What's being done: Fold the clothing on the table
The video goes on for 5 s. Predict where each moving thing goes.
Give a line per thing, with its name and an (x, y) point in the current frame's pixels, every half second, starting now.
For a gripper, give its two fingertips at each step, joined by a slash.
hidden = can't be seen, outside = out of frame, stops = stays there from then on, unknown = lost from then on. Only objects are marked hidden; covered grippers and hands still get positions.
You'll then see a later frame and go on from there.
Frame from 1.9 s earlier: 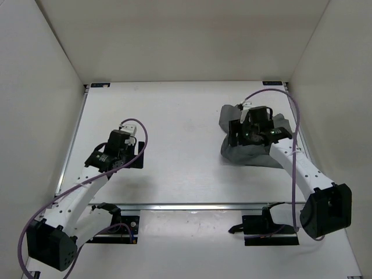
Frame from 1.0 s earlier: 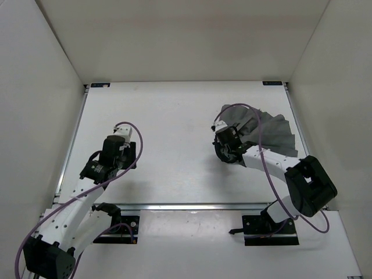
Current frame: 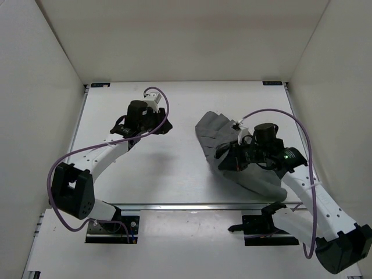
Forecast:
gray pleated skirt: (238, 157) (218, 177) (217, 177) (216, 178) (206, 176) (206, 176) (206, 176) (206, 176) (206, 176) (202, 122) (192, 133)
robot's left gripper: (165, 125)/(173, 126) (190, 121)/(198, 125) (210, 150)/(217, 157) (211, 158)/(211, 158) (170, 143)/(170, 143) (168, 142)/(177, 141) (173, 137)/(181, 137) (177, 138)/(185, 138) (182, 138)/(183, 138) (153, 83)/(154, 83) (153, 120)/(154, 120)
robot's right gripper: (219, 167)/(219, 167) (217, 180)/(217, 180) (217, 186)/(217, 186) (218, 184)/(218, 184) (231, 170)/(231, 170) (235, 172)/(235, 172) (234, 172)/(234, 172) (234, 172)/(234, 172) (234, 171)/(234, 171) (231, 106)/(231, 106) (228, 132)/(228, 132)

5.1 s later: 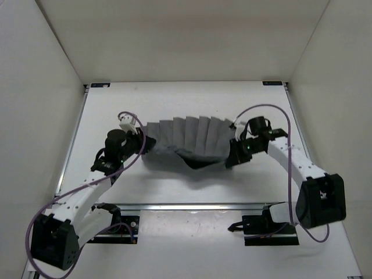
gray pleated skirt: (189, 142) (191, 167) (191, 172) (191, 172) (188, 137) (183, 91) (189, 137) (189, 149) (189, 143) stops
robot's left gripper: (153, 139)/(154, 139) (148, 145)/(149, 145) (148, 147)/(149, 147) (147, 147)/(148, 147) (143, 138)/(144, 138) (142, 66)/(143, 66) (151, 148)/(152, 148) (148, 133)/(149, 133) (141, 123)/(151, 117) (135, 135)/(146, 130) (139, 162)/(149, 156)
robot's right gripper: (227, 165)/(227, 165) (223, 165)/(230, 164) (213, 172)/(217, 172) (210, 176)/(213, 176) (221, 143)/(221, 143) (231, 75)/(231, 75) (225, 161)/(225, 161) (223, 132)/(223, 132) (221, 120)/(226, 120) (234, 138)/(243, 141) (228, 147)/(236, 150)

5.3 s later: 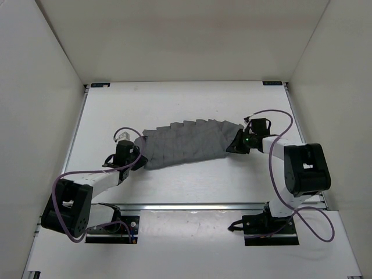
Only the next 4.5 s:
gray pleated skirt: (189, 143) (171, 143) (166, 147) (161, 149) (160, 149) (160, 148) (159, 146) (165, 143) (174, 140) (183, 138)
robot's left gripper: (146, 159)/(146, 159) (146, 159)/(146, 159) (146, 160)/(146, 160) (145, 160)/(145, 160) (139, 160)/(145, 156) (131, 149)/(139, 144) (129, 150)/(137, 145) (131, 150)/(137, 146) (132, 151)/(138, 147) (135, 150)/(150, 144)
robot's right gripper: (226, 149)/(226, 149) (178, 137)/(178, 137) (155, 160)/(155, 160) (145, 157)/(145, 157) (147, 162)/(148, 161) (158, 140)/(162, 135) (180, 149)/(187, 147) (175, 149)/(182, 149) (195, 151)/(195, 151) (200, 143)/(211, 145)

